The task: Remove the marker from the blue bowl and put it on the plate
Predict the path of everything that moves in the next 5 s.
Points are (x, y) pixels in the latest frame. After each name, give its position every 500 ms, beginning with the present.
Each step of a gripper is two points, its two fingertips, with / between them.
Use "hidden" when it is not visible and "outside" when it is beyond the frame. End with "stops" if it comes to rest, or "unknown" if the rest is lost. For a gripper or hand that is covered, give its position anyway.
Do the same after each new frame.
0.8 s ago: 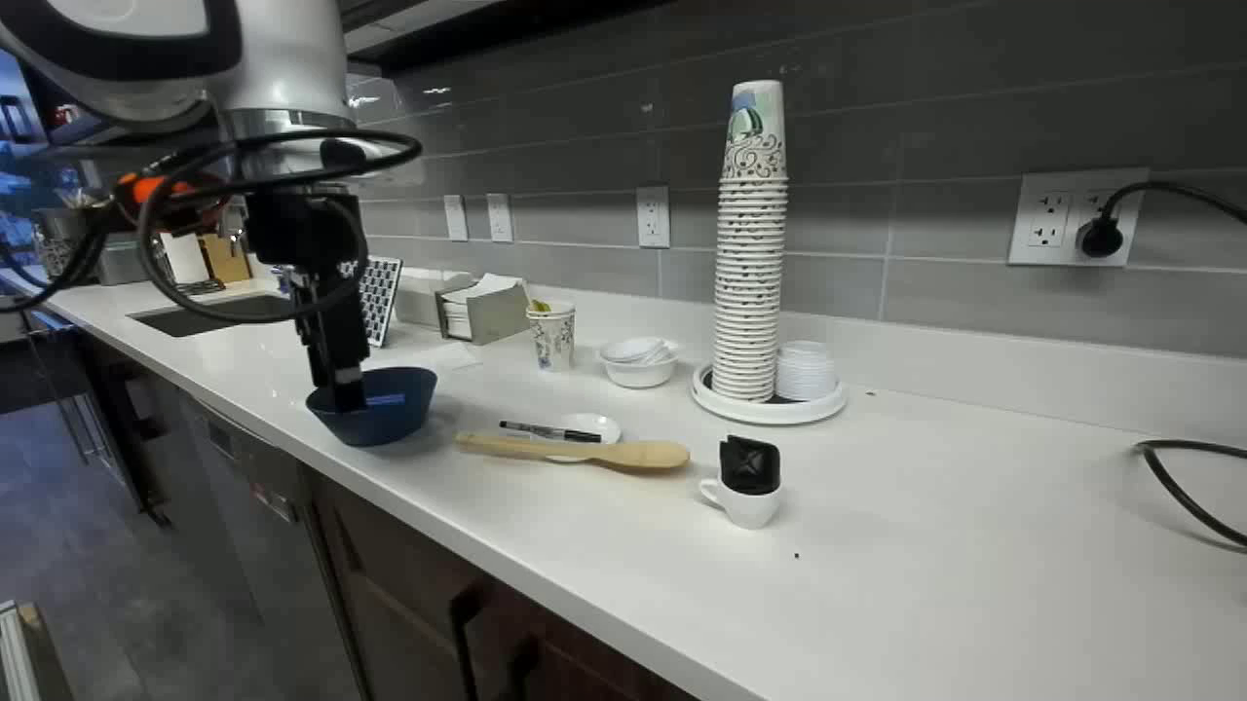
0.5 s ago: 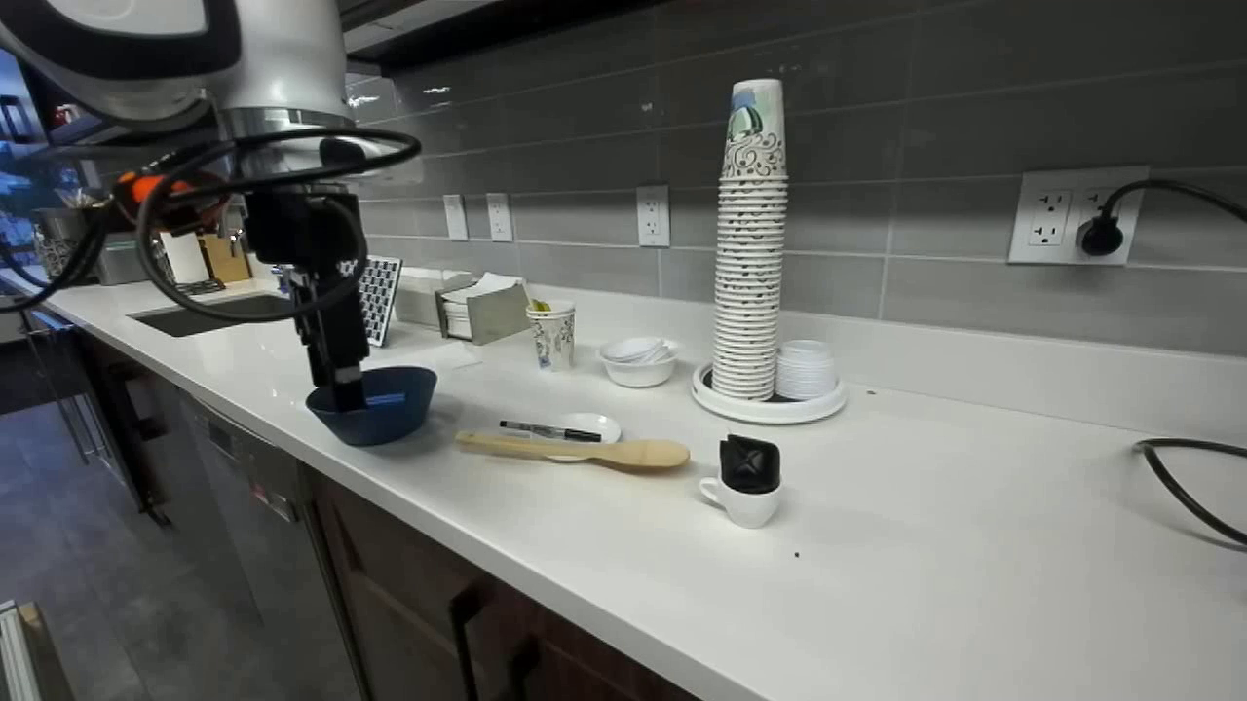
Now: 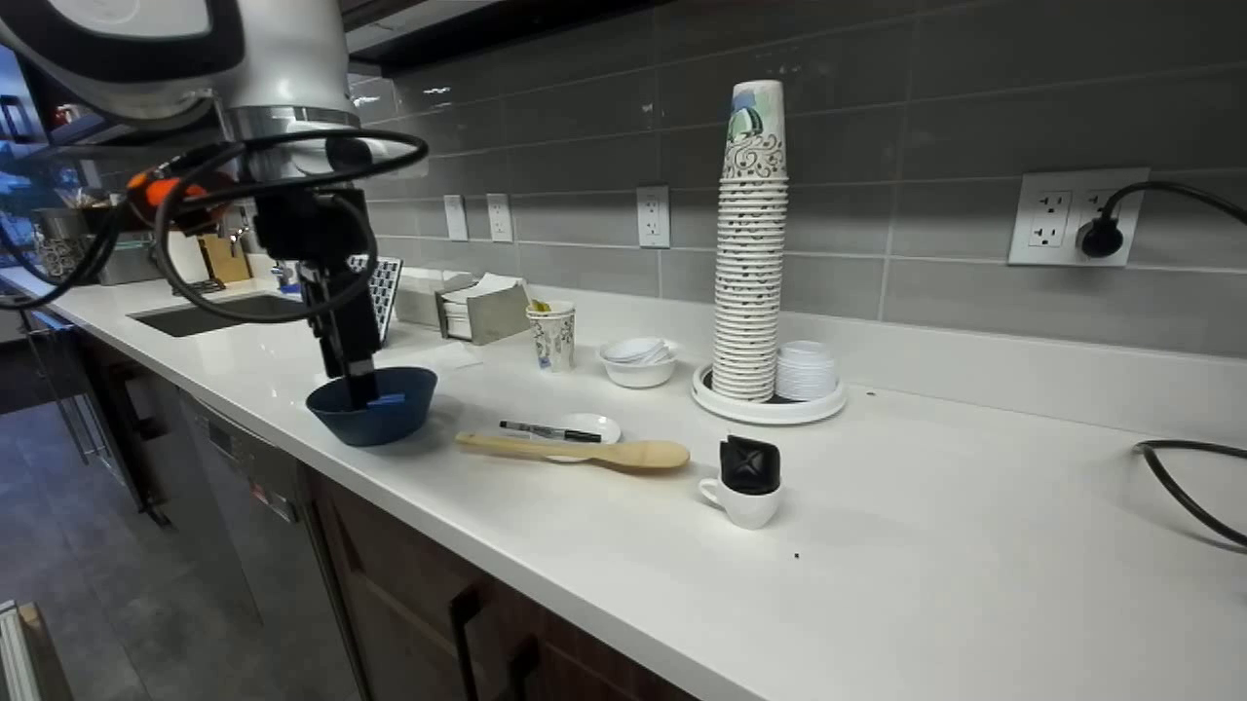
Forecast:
gripper: (361, 402)/(339, 379) (443, 305)/(410, 281) (460, 259)/(414, 243) (459, 263)/(414, 245) (336, 316)/(321, 303) (311, 318)/(301, 299) (355, 342)/(364, 315) (357, 379)/(377, 352) (359, 387)/(380, 360) (372, 413)/(392, 388) (385, 427)/(392, 417)

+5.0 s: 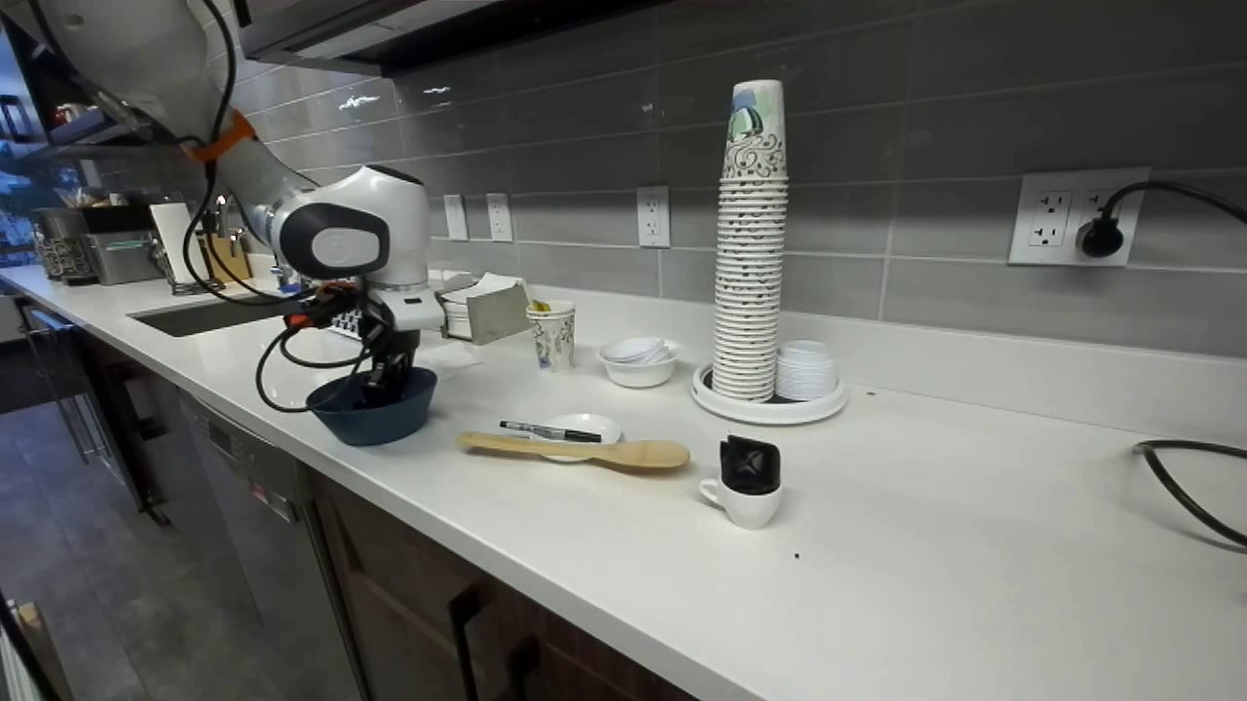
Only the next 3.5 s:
green-capped marker: hidden hidden (394, 360) (435, 365) (484, 370) (525, 378) (536, 397) (548, 416)
gripper: (385, 427)/(392, 417) (386, 421)/(391, 415) (399, 374)/(403, 368) (460, 362)/(466, 354) (485, 380)/(492, 371) (542, 389)/(545, 380) (570, 422)/(573, 414) (571, 424)/(578, 405)

